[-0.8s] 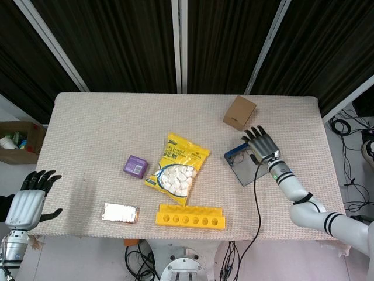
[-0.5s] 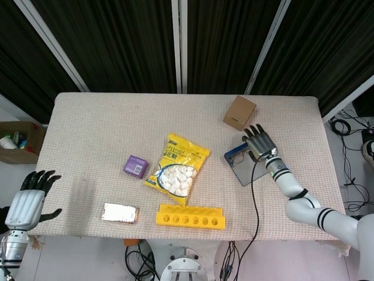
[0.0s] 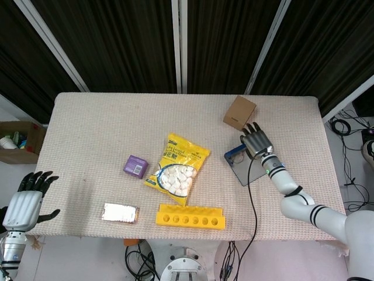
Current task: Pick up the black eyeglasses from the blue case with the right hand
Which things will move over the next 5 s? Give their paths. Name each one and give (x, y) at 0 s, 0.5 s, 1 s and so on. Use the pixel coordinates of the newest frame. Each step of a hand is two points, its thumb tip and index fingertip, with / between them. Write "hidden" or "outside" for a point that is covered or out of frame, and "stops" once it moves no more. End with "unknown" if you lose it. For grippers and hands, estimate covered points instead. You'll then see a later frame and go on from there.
black eyeglasses: (243, 155) (243, 155) (233, 150) (229, 158) (228, 164) (230, 166) (230, 166) (230, 166) (228, 165) (223, 172) (212, 190)
blue and grey glasses case: (249, 162) (249, 162) (238, 159) (231, 153) (227, 149) stops
right robot hand: (246, 150)/(241, 137) (245, 149)/(240, 137) (237, 145)/(232, 132) (231, 143)/(227, 128) (226, 139)/(222, 122) (225, 141)/(219, 122) (235, 160)/(229, 146) (234, 165)/(230, 155) (230, 164)/(227, 156) (225, 170)/(222, 163) (213, 186)/(212, 180)

